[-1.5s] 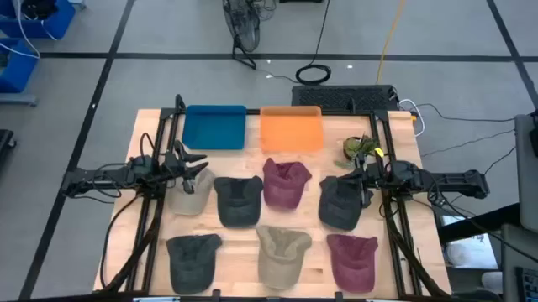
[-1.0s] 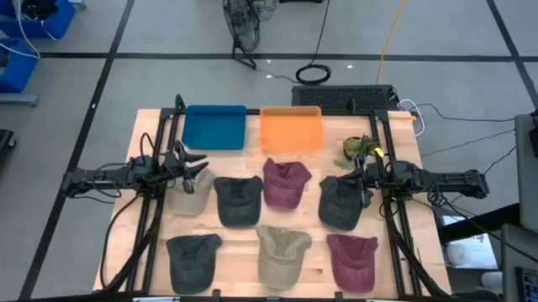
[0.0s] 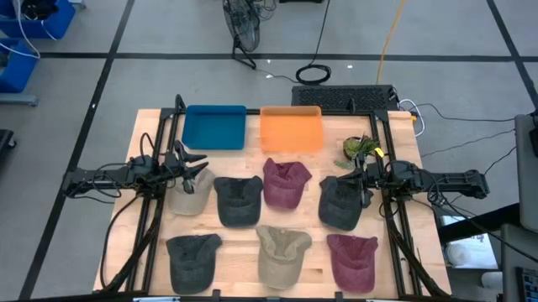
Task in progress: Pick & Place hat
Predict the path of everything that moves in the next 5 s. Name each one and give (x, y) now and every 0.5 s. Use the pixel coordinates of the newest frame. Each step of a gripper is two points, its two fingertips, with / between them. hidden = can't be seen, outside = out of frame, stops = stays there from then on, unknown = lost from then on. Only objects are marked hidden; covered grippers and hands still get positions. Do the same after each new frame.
robot's left gripper: (208, 157)/(210, 163) (208, 157)/(210, 163) (208, 157)/(210, 163) (208, 157)/(210, 163) (208, 157)/(210, 163) (208, 157)/(210, 163) (208, 157)/(210, 163) (208, 157)/(209, 163) (201, 149)/(201, 155) (208, 154)/(208, 160) (233, 155)/(233, 162)
robot's right gripper: (335, 182)/(335, 182) (335, 182)/(335, 182) (335, 182)/(335, 182) (335, 182)/(335, 182) (335, 182)/(335, 182) (335, 182)/(335, 182) (335, 182)/(335, 182) (338, 176)/(338, 176) (337, 166)/(337, 166) (328, 170)/(328, 166) (307, 173)/(308, 166)

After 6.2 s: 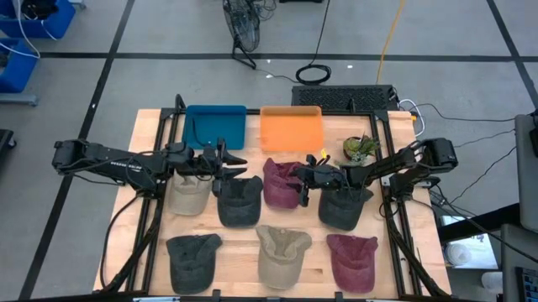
maroon cap: (285, 183) (284, 182) (284, 182) (285, 175) (288, 154) (288, 122) (287, 121) (288, 123) stops
robot's right gripper: (284, 183)/(286, 175) (278, 185)/(280, 177) (278, 184)/(280, 178) (281, 180)/(281, 179) (286, 149)/(286, 149) (285, 122)/(285, 122) (284, 122)/(284, 122) (286, 123)/(286, 122) (286, 123)/(287, 117) (286, 121)/(288, 111) (286, 159)/(288, 151)

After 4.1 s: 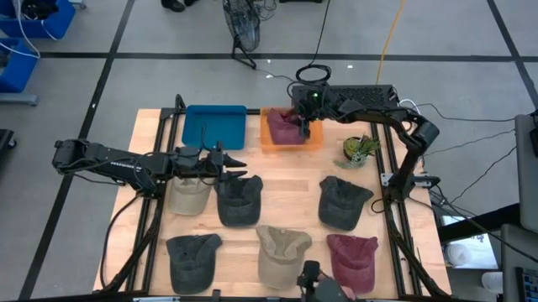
dark gray cap: (238, 200) (238, 200) (238, 200) (238, 200) (238, 200) (238, 200) (237, 200) (235, 188) (232, 168) (229, 148) (224, 139)
robot's left gripper: (248, 166)/(249, 172) (248, 166)/(249, 172) (248, 166)/(249, 172) (247, 179)/(247, 186) (246, 179)/(247, 194) (246, 199)/(246, 212) (240, 194)/(241, 206) (238, 200)/(239, 204) (241, 193)/(241, 194) (229, 152)/(229, 153) (212, 119)/(212, 121)
robot's right gripper: (286, 120)/(287, 113) (286, 132)/(288, 122) (288, 159)/(290, 151) (294, 163)/(296, 155) (297, 159)/(299, 150) (298, 165)/(299, 157) (298, 173)/(298, 164) (298, 178)/(298, 169) stops

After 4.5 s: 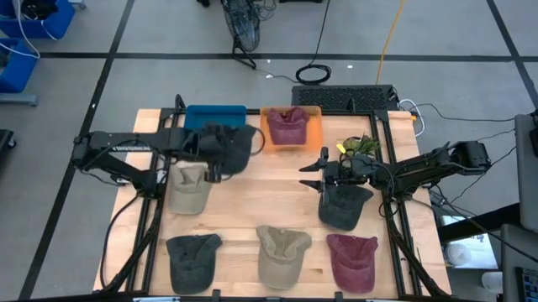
dark gray cap: (229, 148) (224, 139) (219, 130) (214, 121) (215, 125) stops
robot's left gripper: (229, 152)/(229, 153) (212, 119)/(212, 121) (211, 119)/(210, 120) (214, 123)/(214, 124) (219, 124)/(219, 126) (220, 124)/(221, 127) (231, 136)/(231, 138) (231, 190)/(231, 193) (221, 222)/(220, 225) (199, 253)/(200, 258) (190, 261)/(193, 275)
robot's right gripper: (298, 180)/(298, 171) (298, 180)/(298, 171) (298, 180)/(298, 171) (298, 171)/(299, 162) (298, 169)/(299, 161) (298, 170)/(299, 161) (300, 169)/(301, 160) (305, 167)/(306, 158) (305, 168)/(306, 160) (305, 170)/(306, 162) (305, 176)/(305, 168)

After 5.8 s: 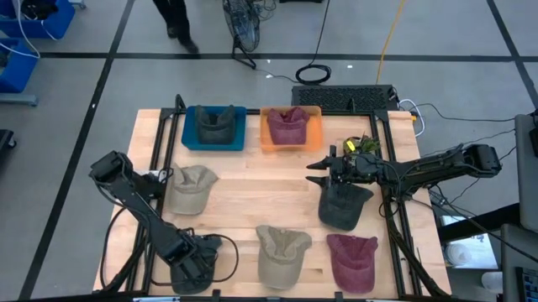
dark gray cap: (192, 263) (193, 256) (193, 249) (193, 242) (208, 188) (206, 146) (216, 120) (217, 119) (215, 123) (213, 127) (213, 128)
robot's left gripper: (194, 257)/(196, 270) (191, 256)/(192, 269) (191, 262)/(191, 263) (190, 243)/(190, 244) (208, 194)/(208, 194) (202, 151)/(202, 151) (214, 124)/(214, 124) (217, 125)/(217, 126) (216, 124)/(216, 125) (212, 136)/(212, 137) (213, 135)/(213, 139)

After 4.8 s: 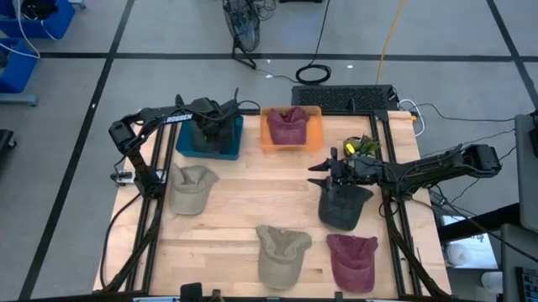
robot's left gripper: (210, 137)/(210, 139) (217, 133)/(218, 140) (218, 129)/(220, 138) (215, 115)/(218, 125) (214, 113)/(216, 123) (218, 109)/(224, 118) (258, 137)/(263, 146) (260, 154)/(262, 164) (260, 156)/(261, 166) (260, 162)/(261, 173) (259, 170)/(260, 181)
robot's right gripper: (306, 178)/(307, 170) (306, 178)/(307, 169) (306, 178)/(307, 169) (306, 176)/(307, 167) (306, 171)/(308, 163) (307, 166)/(308, 157) (307, 165)/(309, 157) (308, 171)/(310, 163) (330, 191)/(332, 183) (341, 201)/(345, 190) (342, 206)/(345, 198)

